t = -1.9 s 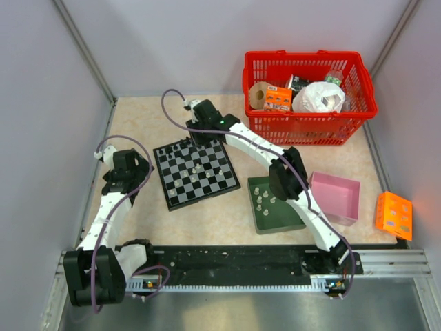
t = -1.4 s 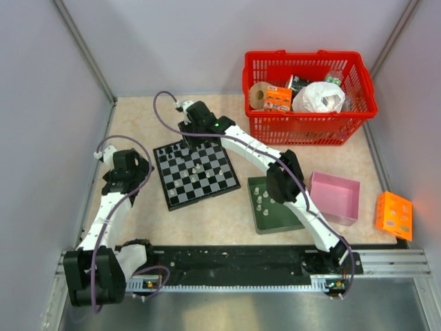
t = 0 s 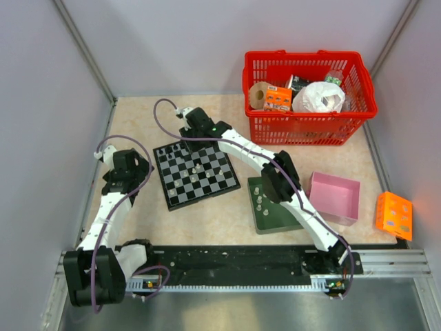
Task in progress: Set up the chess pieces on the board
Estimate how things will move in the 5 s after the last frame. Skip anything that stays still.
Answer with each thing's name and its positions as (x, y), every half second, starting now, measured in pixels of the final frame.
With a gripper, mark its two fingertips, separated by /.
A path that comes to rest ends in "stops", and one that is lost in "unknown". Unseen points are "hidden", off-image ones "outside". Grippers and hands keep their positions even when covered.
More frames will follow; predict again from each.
robot's right gripper: (187, 150)/(190, 148) (187, 151)/(191, 149) (188, 153)/(191, 151) (190, 151)/(192, 149) (191, 149)/(193, 148) (189, 150)/(193, 148) (187, 143)/(191, 141) (174, 150)/(179, 147) (176, 155)/(181, 152) (177, 155)/(182, 152) (180, 158)/(184, 155)

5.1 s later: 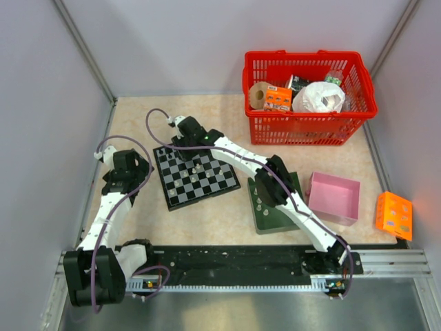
robot's left gripper: (129, 183)/(146, 167) (129, 183)/(146, 167) (129, 183)/(146, 167) (129, 183)/(146, 167) (129, 184)/(146, 167) (120, 165)/(136, 147) (126, 161)/(139, 142) (131, 157)/(145, 139) stops
robot's right gripper: (180, 158)/(184, 155) (182, 156)/(184, 154) (183, 153)/(185, 151) (182, 153)/(186, 151) (184, 151)/(188, 148) (207, 138)/(214, 134) (222, 147)/(229, 145) (216, 172)/(222, 169) (218, 172)/(222, 170) (220, 171)/(221, 170) (226, 174)/(228, 173)

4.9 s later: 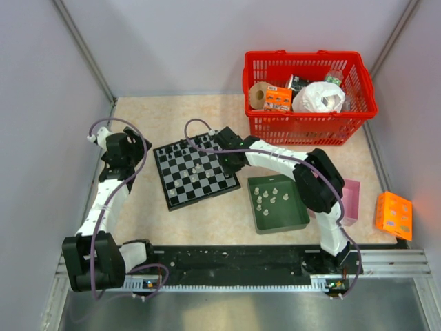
white pawn: (208, 174) (208, 174) (208, 174) (208, 174) (208, 174) (208, 174) (211, 175) (215, 176) stops
robot's left gripper: (130, 158)/(145, 141) (130, 158)/(145, 141) (130, 158)/(144, 141) (129, 158)/(144, 141) (129, 158)/(143, 141) (129, 158)/(143, 141) (129, 158)/(143, 140) (128, 158)/(142, 140) (129, 159)/(143, 142) (130, 163)/(144, 146) (136, 160)/(141, 153)
robot's right gripper: (226, 173)/(227, 173) (224, 172)/(228, 170) (206, 162)/(212, 160) (205, 174)/(209, 171) (205, 173)/(208, 172) (207, 174)/(209, 173) (214, 175)/(215, 174) (217, 175)/(218, 174) (218, 176)/(219, 175) (210, 159)/(215, 157) (211, 127)/(211, 126)

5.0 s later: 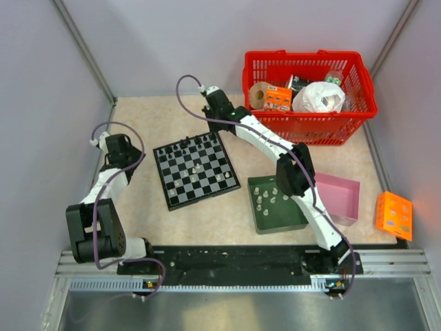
chessboard: (196, 170) (196, 170) (196, 170) (196, 171) (197, 173) (199, 178) (201, 183) (203, 186) stops
white pawn: (227, 175) (227, 175) (227, 175) (227, 176) (227, 180) (228, 188) (230, 197) (232, 201) (232, 205) stops
white pawn: (218, 177) (218, 177) (218, 177) (218, 178) (218, 182) (219, 189) (220, 198) (223, 202) (223, 205) stops
white pawn: (198, 166) (198, 166) (198, 166) (198, 167) (198, 169) (201, 175) (203, 181) (206, 185) stops
black pawn: (199, 146) (199, 146) (199, 146) (199, 146) (201, 149) (206, 153) (211, 159) (213, 163) stops
black pawn: (184, 151) (184, 151) (184, 151) (184, 152) (185, 154) (190, 158) (194, 162) (197, 165) stops
robot's left gripper: (137, 160)/(141, 153) (140, 161)/(140, 161) (146, 160)/(146, 160) (150, 169)/(150, 169) (155, 171)/(155, 171) (161, 177)/(161, 177) (161, 187)/(161, 187) (164, 193)/(164, 193) (161, 201)/(161, 201) (140, 182)/(146, 176) (136, 185)/(143, 178)
robot's right gripper: (211, 127)/(212, 127) (216, 121)/(216, 121) (213, 127)/(214, 127) (211, 129)/(212, 129) (213, 133)/(213, 133) (215, 139)/(215, 139) (221, 147)/(221, 147) (221, 150)/(221, 150) (222, 152)/(222, 152) (215, 127)/(220, 124) (230, 152)/(233, 151)

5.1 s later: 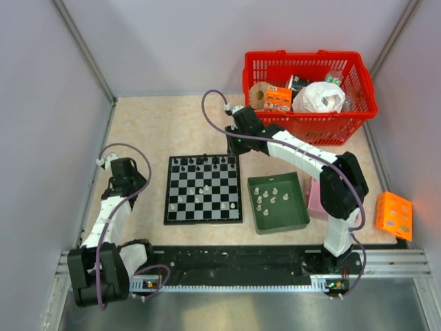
robot's left gripper: (136, 187)/(143, 181) (136, 189)/(144, 182) (136, 189)/(144, 181) (136, 189)/(145, 181) (137, 187)/(145, 179) (138, 186)/(146, 179) (138, 186)/(146, 178) (139, 186)/(147, 179) (139, 186)/(147, 178) (128, 160)/(138, 147) (127, 169)/(140, 151)
robot's right gripper: (228, 152)/(232, 150) (229, 161)/(234, 159) (230, 163)/(234, 162) (230, 165)/(233, 164) (231, 164)/(232, 164) (231, 165)/(231, 165) (231, 165)/(231, 165) (232, 165)/(232, 165) (229, 165)/(235, 163) (220, 156)/(228, 152) (205, 172)/(214, 167)

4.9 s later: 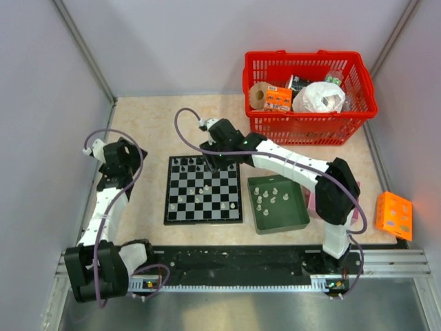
white pawn: (206, 188) (206, 188) (206, 188) (207, 190) (211, 198) (213, 201) (215, 204) stops
robot's right gripper: (208, 168)/(217, 163) (202, 184)/(208, 180) (203, 184)/(208, 181) (205, 185)/(206, 184) (209, 192)/(209, 192) (214, 198)/(214, 198) (213, 201)/(213, 201) (215, 202)/(215, 202) (209, 199)/(214, 196) (198, 188)/(203, 185) (200, 191)/(203, 189)

